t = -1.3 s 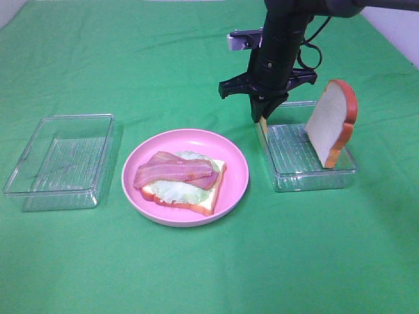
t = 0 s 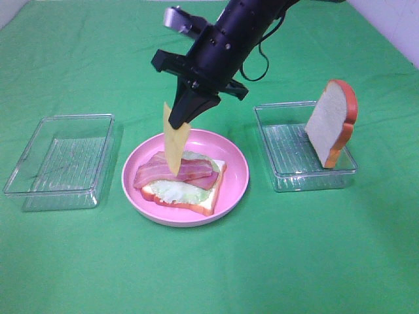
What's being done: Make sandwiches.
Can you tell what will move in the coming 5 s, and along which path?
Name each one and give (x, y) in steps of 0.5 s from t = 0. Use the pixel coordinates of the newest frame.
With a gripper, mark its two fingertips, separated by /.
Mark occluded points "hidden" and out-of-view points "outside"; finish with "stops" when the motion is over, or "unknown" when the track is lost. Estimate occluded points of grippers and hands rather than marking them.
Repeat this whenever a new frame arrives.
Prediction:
yellow cheese slice: (175, 138) (177, 148) (178, 158) (179, 165) stops
white bread slice: (332, 123) (332, 123) (332, 123) (332, 123) (332, 123) (332, 123) (332, 123) (331, 123) (320, 97) (263, 82) (182, 114)
black robot gripper: (174, 128)/(182, 124) (182, 131)/(201, 126) (189, 134)/(219, 127) (213, 116)/(254, 109) (270, 60)/(321, 50) (320, 76)/(371, 77) (319, 94)/(365, 95) (333, 109)/(354, 104) (329, 85)/(347, 80) (278, 69)/(297, 69) (199, 105)/(218, 111)

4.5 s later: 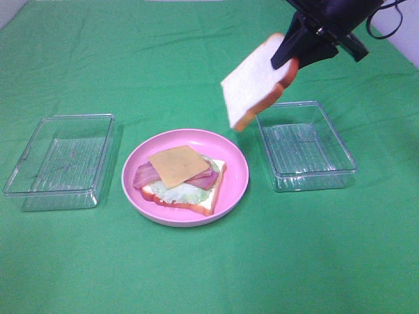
white bread slice: (259, 81) (177, 116) (174, 134) (177, 150) (181, 159) (183, 163) stops
black robot gripper: (274, 68)/(293, 69) (194, 107)/(212, 114) (187, 122)/(209, 133) (185, 134)/(211, 150) (189, 143)/(223, 164) (210, 145)/(245, 159) (245, 126)/(284, 132) (322, 130)/(348, 141) outside outside outside

